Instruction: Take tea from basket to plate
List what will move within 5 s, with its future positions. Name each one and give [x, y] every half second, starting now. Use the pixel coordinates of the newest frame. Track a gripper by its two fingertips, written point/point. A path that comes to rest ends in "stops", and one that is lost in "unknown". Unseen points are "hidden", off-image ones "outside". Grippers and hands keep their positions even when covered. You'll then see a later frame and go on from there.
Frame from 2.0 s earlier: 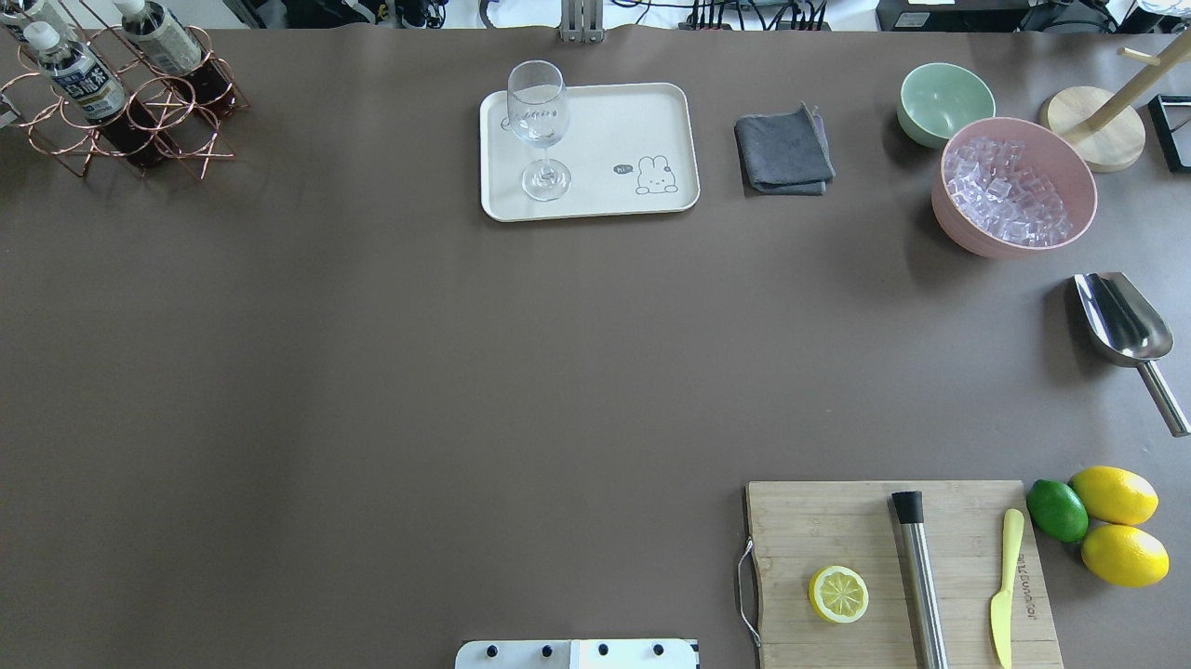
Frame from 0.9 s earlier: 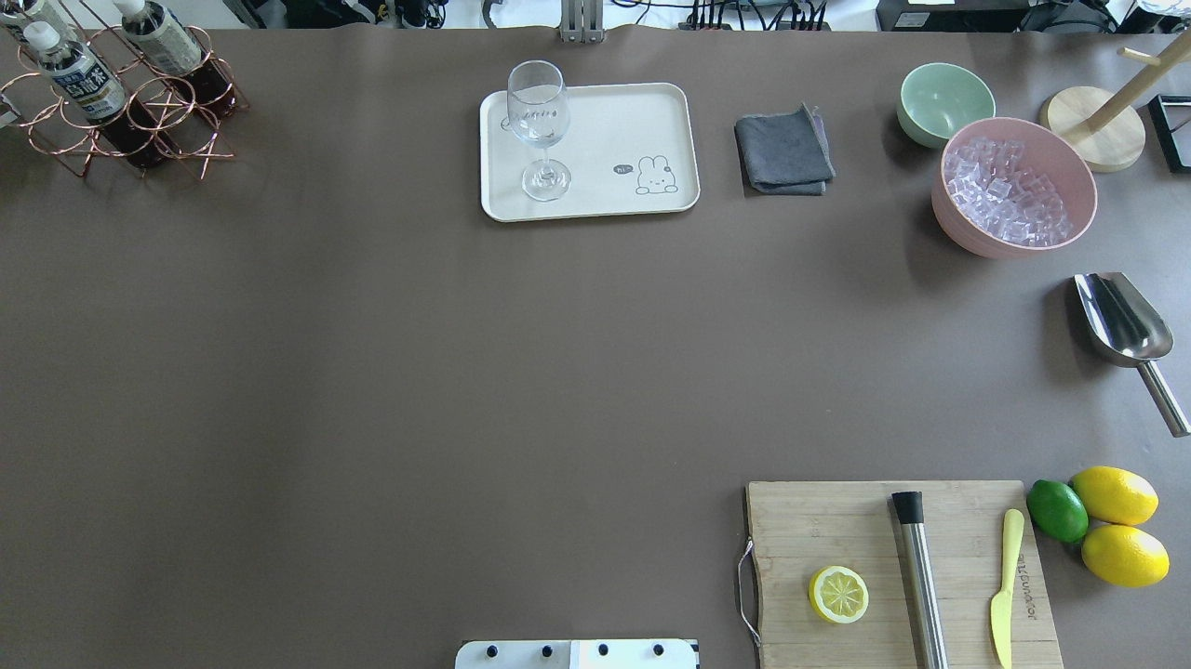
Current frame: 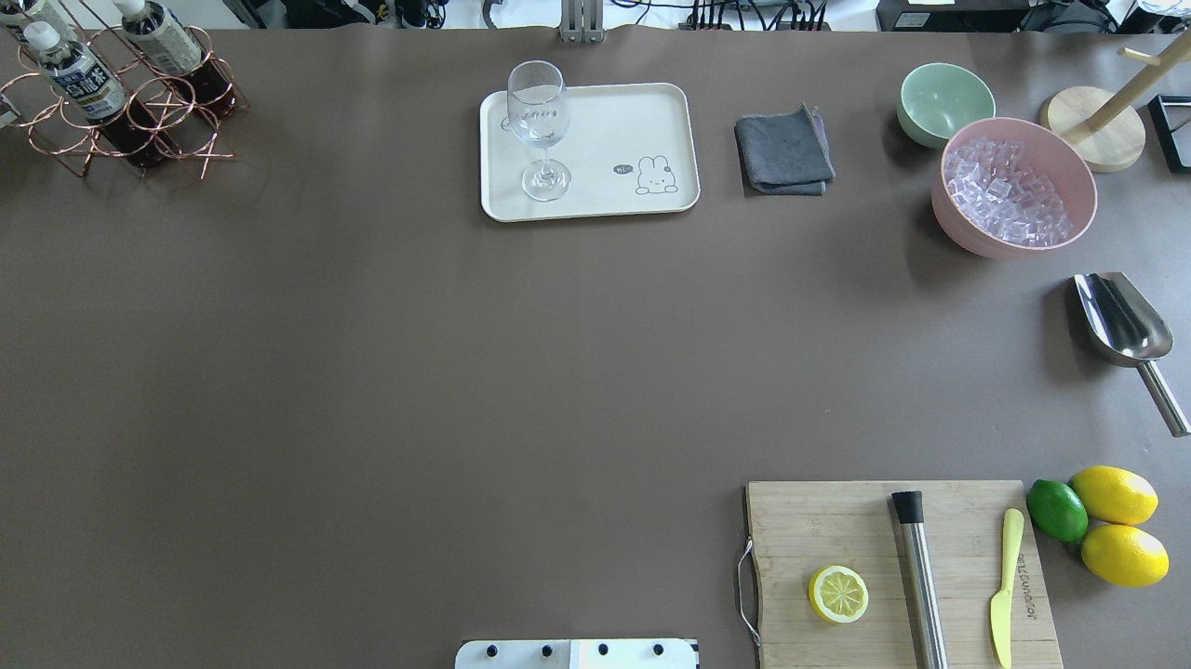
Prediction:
robot's right gripper: outside outside outside outside outside [1142, 212]/outside [969, 214]/[1018, 195] [865, 219]/[904, 191] [836, 226]/[874, 201] [805, 249]/[845, 222] [796, 252]/[835, 223]

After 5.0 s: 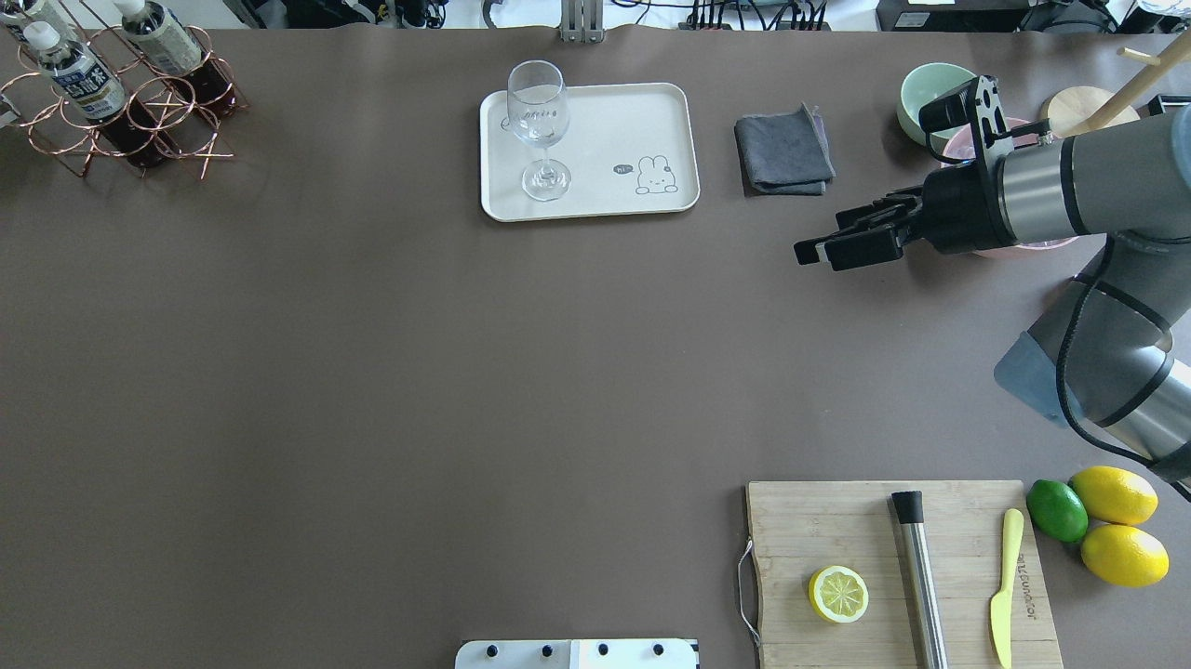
copper wire basket: [123, 100] [123, 100] [114, 114] [101, 150] [120, 188] [168, 232] [277, 265] [363, 290] [436, 307] [510, 322] [578, 337]
white-capped tea bottle: [179, 56] [179, 56] [173, 68] [155, 94] [179, 118] [242, 169] [360, 202] [448, 225] [514, 241] [581, 256] [642, 271]
white-capped tea bottle: [99, 97] [99, 97] [89, 115] [55, 154] [74, 195] [128, 244] [261, 281] [363, 309] [439, 329] [513, 346] [580, 363]
white-capped tea bottle: [50, 41] [50, 41] [41, 55] [10, 91] [22, 125] [65, 163] [178, 202] [267, 234] [338, 259] [411, 282] [478, 303]
robot's left gripper: outside outside outside outside outside outside [166, 127]/[172, 106] [276, 173]/[281, 152] [398, 208]/[399, 188] [481, 222]/[480, 201] [554, 255]/[552, 234]
robot's right gripper: [796, 253]/[835, 224] [794, 254]/[831, 223] [788, 263]/[825, 234] [782, 274]/[818, 245] [777, 283]/[813, 253] [776, 299]/[812, 268] [782, 304]/[819, 274] [786, 301]/[824, 271] [791, 299]/[829, 270] [795, 296]/[834, 266] [804, 293]/[842, 261]

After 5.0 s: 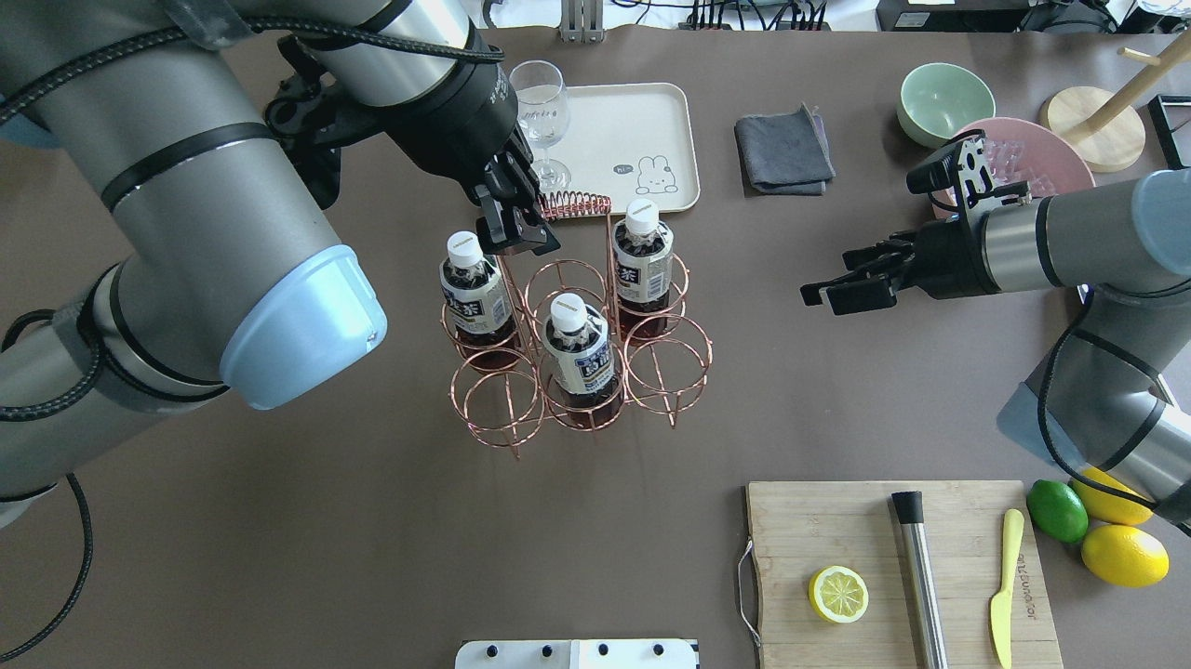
copper wire basket: [579, 336] [572, 346] [580, 358] [597, 371] [614, 384] [613, 391] stops
white-capped tea bottle: [642, 269] [642, 283] [651, 297] [664, 310] [677, 323] [682, 335] stops
white-capped tea bottle: [581, 362] [576, 371] [585, 383] [599, 398] [614, 412] [614, 422] stops
white-capped tea bottle: [478, 303] [475, 302] [486, 313] [503, 330] [521, 347] [524, 354] stops
robot's left gripper: [552, 253]/[549, 232] [577, 275]/[574, 254] [588, 290]/[584, 268] [593, 306]/[589, 284] [585, 318]/[582, 297] [586, 324]/[583, 302] [610, 359]/[608, 337] stops
robot's right gripper: [803, 294]/[842, 262] [809, 285]/[849, 253] [795, 285]/[838, 251] [781, 294]/[824, 259] [775, 301]/[818, 265] [768, 303]/[811, 266] [756, 294]/[798, 251] [737, 298]/[777, 250] [686, 333]/[731, 280] [666, 349]/[716, 293] [666, 341]/[716, 283]

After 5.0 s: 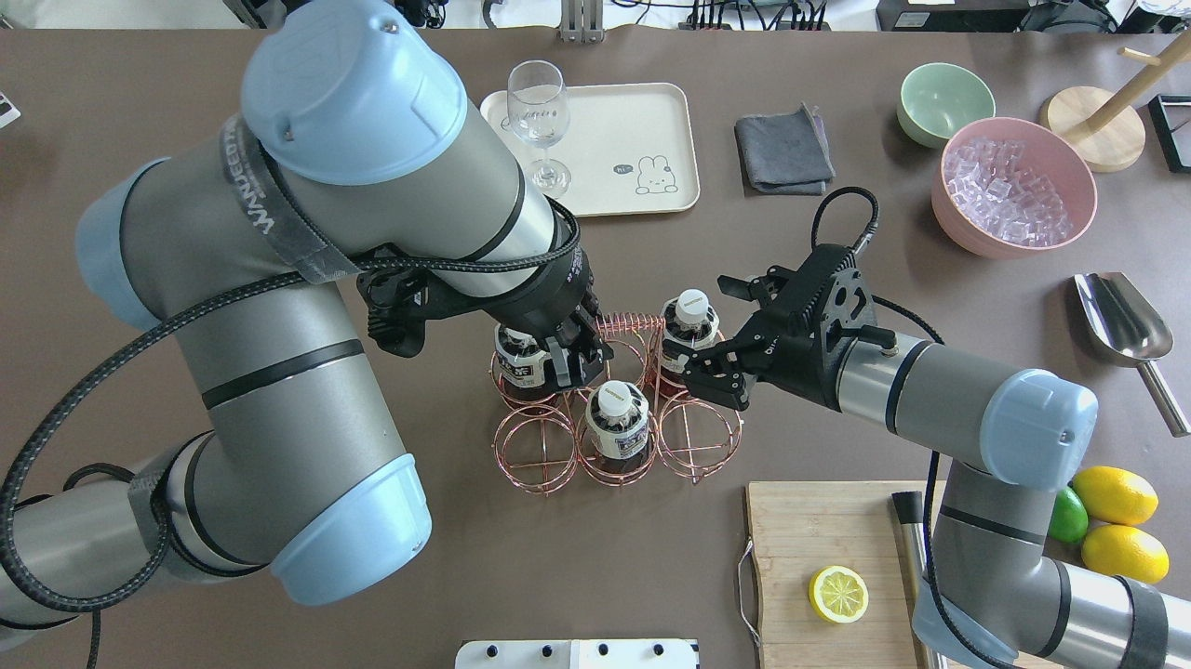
white-capped tea bottle: [689, 340] [689, 340] [689, 340] [690, 339] [692, 335] [698, 311] [714, 255] [738, 200] [770, 137] [764, 67] [710, 63]
robot's right gripper: [666, 342]/[717, 284] [663, 325]/[711, 270] [665, 315]/[708, 268] [668, 307]/[699, 274] [674, 297]/[693, 276] [687, 264]/[707, 243] [699, 192]/[723, 170] [736, 121]/[761, 101] [767, 58]/[792, 43] outside outside

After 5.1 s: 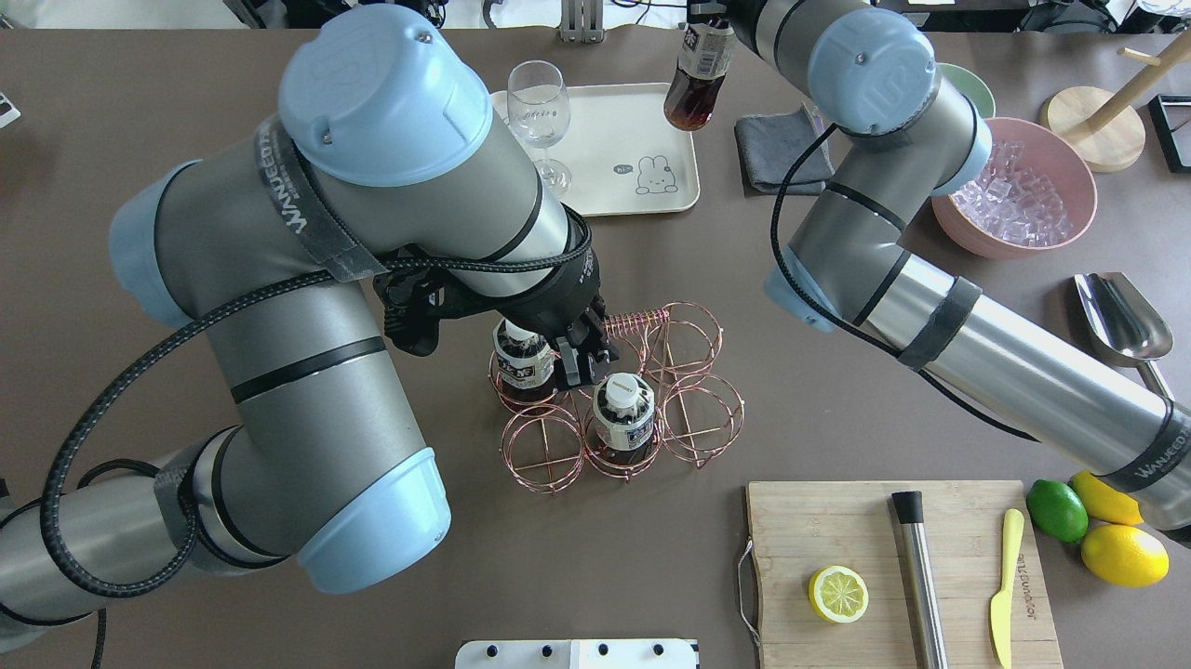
copper wire basket: [616, 394] [594, 378] [564, 357] [496, 329] [349, 287] [229, 254] [117, 235] [75, 225] [79, 206] [79, 195] [91, 212]
white-capped tea bottle: [700, 63] [683, 92] [673, 109] [664, 119] [657, 113] stops
white-capped tea bottle: [623, 420] [600, 404] [569, 383] [499, 354] [350, 310] [217, 274] [80, 252] [29, 238] [33, 218] [33, 203] [41, 219]
white-capped tea bottle: [527, 361] [503, 344] [472, 322] [403, 290] [256, 240] [140, 198] [45, 182] [12, 176] [14, 157] [11, 143] [23, 159]
robot's left gripper: [610, 365]/[608, 343] [610, 365]/[608, 343] [584, 340]/[582, 318] [474, 255]/[474, 234] [277, 191]/[280, 171] [97, 159]/[105, 140] outside outside outside outside outside
robot's right gripper: outside [674, 30]/[700, 25] [668, 46]/[693, 42] [666, 48]/[692, 44] [651, 48]/[705, 38] [645, 40]/[719, 26] [748, 22]/[820, 7] [904, 102]/[967, 88] [1020, 187]/[1086, 180] outside outside

